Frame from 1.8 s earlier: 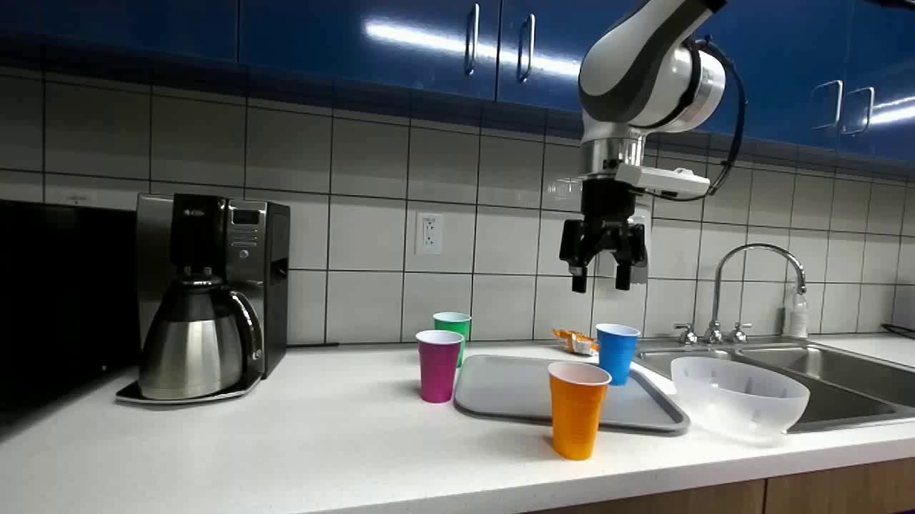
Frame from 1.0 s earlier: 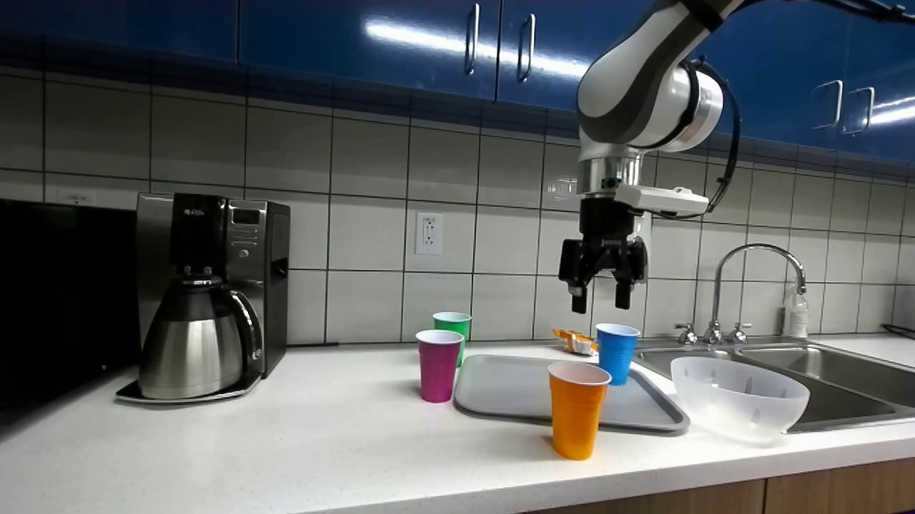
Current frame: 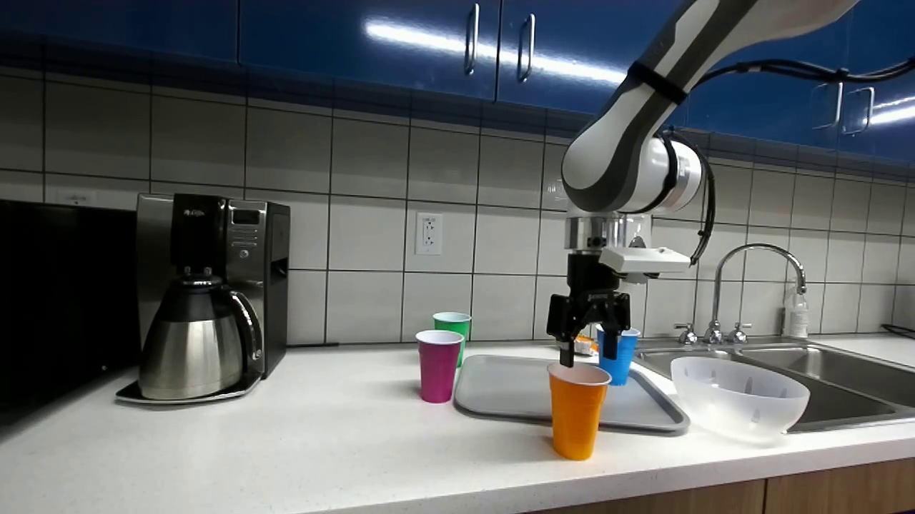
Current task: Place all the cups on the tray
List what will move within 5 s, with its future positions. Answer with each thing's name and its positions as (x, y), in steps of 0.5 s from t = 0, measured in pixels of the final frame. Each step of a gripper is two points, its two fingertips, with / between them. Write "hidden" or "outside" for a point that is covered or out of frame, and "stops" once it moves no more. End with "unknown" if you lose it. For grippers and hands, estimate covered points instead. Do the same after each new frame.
orange plastic cup: (576, 408) (575, 408) (574, 408) (573, 408) (570, 405) (566, 390) (563, 360) (574, 358) (582, 370) (583, 373) (586, 376)
gripper: (607, 357)/(570, 366) (609, 368)/(572, 377) (604, 384)/(575, 392) (590, 395)/(583, 397) (587, 396)/(586, 396) (584, 381)/(583, 381) (578, 350)/(577, 350) (593, 351)/(592, 352) (601, 367)/(600, 367) (599, 368)/(598, 368) (608, 370)/(595, 370)

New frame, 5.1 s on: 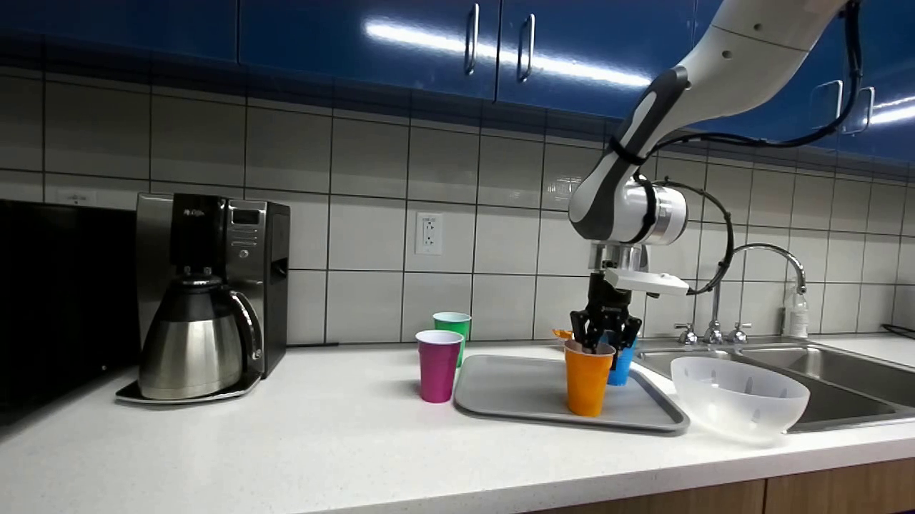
gripper: (610, 369)/(591, 368) (614, 338)/(578, 337) (602, 323)/(567, 322) (568, 321)/(533, 320) (535, 332)/(498, 332) (508, 333)/(470, 332) (487, 330)/(450, 329) (471, 333)/(434, 335) (473, 343)/(437, 347) (461, 353)/(446, 354) (450, 352)/(448, 352)

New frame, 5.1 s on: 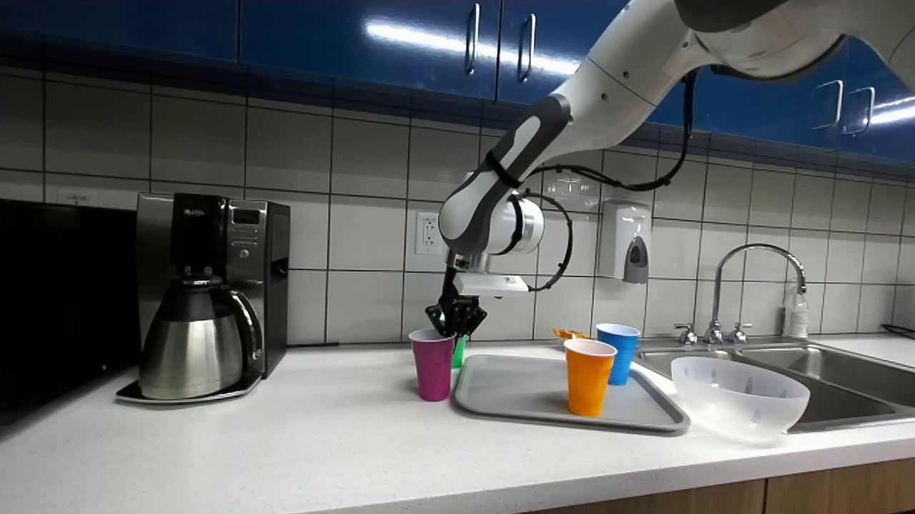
magenta plastic cup: (433, 364) (428, 351) (442, 333) (457, 344) (472, 356) (486, 367) stops
gripper: (450, 352)/(448, 352) (445, 340)/(443, 340) (457, 323)/(456, 323) (486, 337)/(484, 338) (499, 350)/(498, 350) (502, 354)/(500, 354) (510, 354)/(494, 356) (522, 345)/(488, 349) (528, 330)/(494, 335) (529, 314)/(496, 319) (527, 311)/(494, 315)

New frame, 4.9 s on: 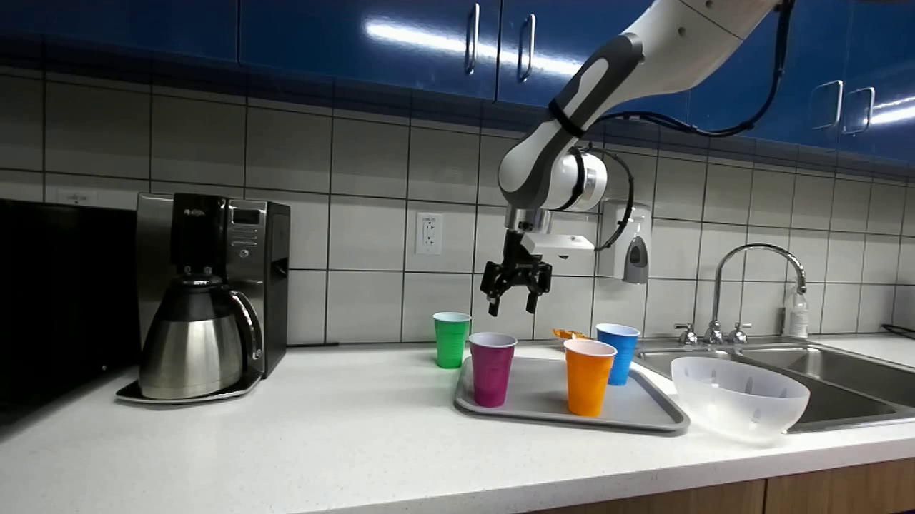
gripper: (528, 311)/(495, 316) (521, 311)/(488, 314) (515, 312)/(481, 315) (503, 311)/(470, 314) (492, 307)/(459, 310) (491, 313)/(458, 316) (491, 320)/(459, 324) (488, 324)/(461, 328) (478, 327)/(471, 328) (470, 323)/(468, 323) (468, 323)/(466, 323)

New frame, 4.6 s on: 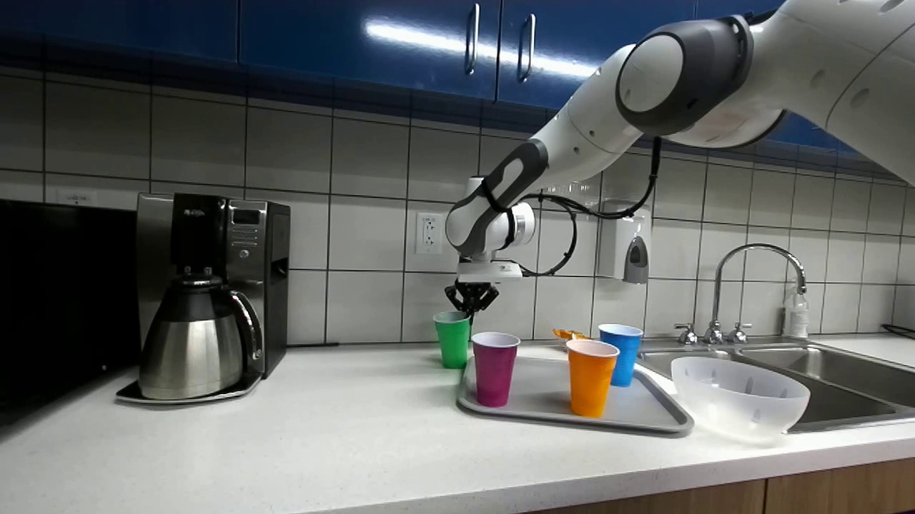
green plastic cup: (452, 338) (450, 336) (449, 333) (457, 328) (464, 322) (473, 321) (487, 331) (501, 341) (506, 346) (511, 350) (513, 350)
gripper: (469, 323)/(467, 323) (468, 322)/(466, 323) (466, 317)/(464, 317) (466, 307)/(464, 307) (478, 302)/(476, 302) (490, 305)/(488, 305) (505, 313)/(503, 313) (519, 323)/(517, 323) (524, 327)/(521, 327) (531, 328)/(520, 328) (543, 325)/(512, 325)

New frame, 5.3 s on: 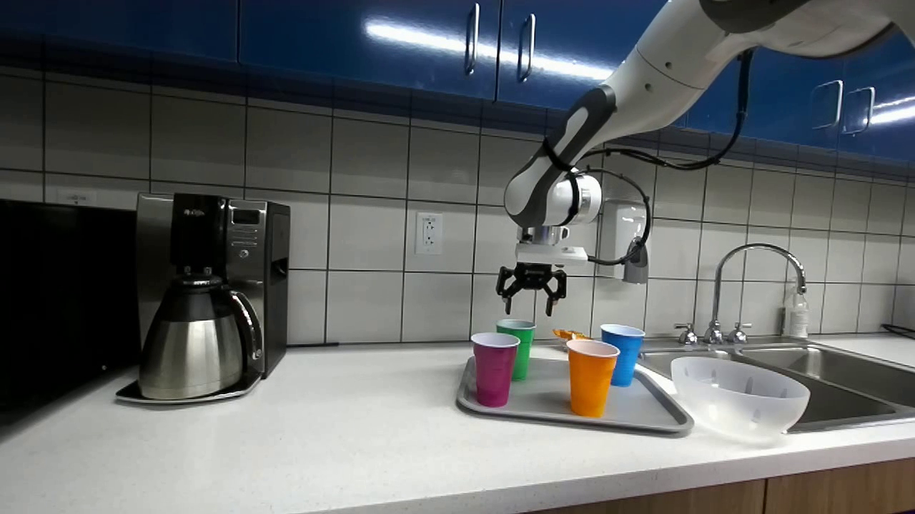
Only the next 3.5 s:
gripper: (547, 314)/(510, 314) (549, 305)/(512, 304) (552, 304)/(514, 303) (551, 301)/(513, 301) (551, 302)/(513, 304) (559, 296)/(524, 298) (579, 301)/(547, 305) (598, 303)/(569, 306)

